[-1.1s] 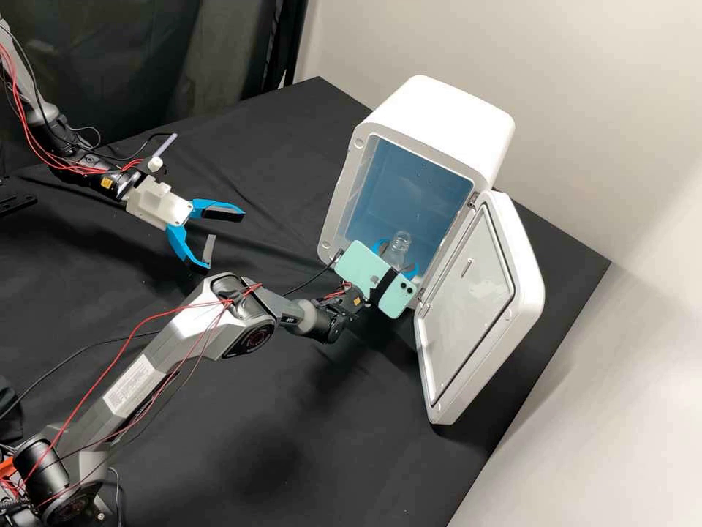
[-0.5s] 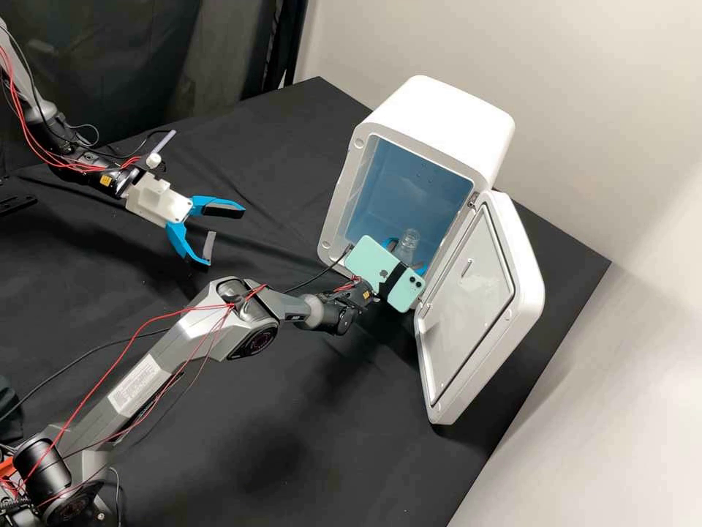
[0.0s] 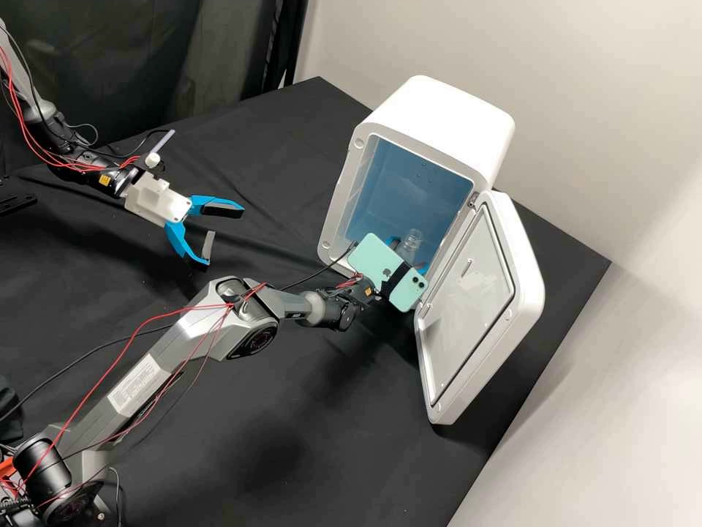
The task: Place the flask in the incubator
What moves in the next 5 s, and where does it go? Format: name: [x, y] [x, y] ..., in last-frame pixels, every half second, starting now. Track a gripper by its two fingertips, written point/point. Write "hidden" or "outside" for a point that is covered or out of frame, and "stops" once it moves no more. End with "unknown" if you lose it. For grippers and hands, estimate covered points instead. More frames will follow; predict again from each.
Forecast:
clear glass flask: [406, 254] [401, 249] [395, 241] [396, 238] [398, 235] [395, 232] [387, 229] [387, 229] [387, 231] stops
right gripper: [397, 239]/[427, 262] [391, 235]/[420, 258] [386, 227]/[415, 250] [387, 224]/[415, 248] [389, 222]/[418, 245] [385, 219]/[414, 242] [377, 217]/[406, 239] [377, 217]/[406, 239] [376, 219]/[405, 241] [373, 222]/[402, 244] [371, 223]/[401, 247]

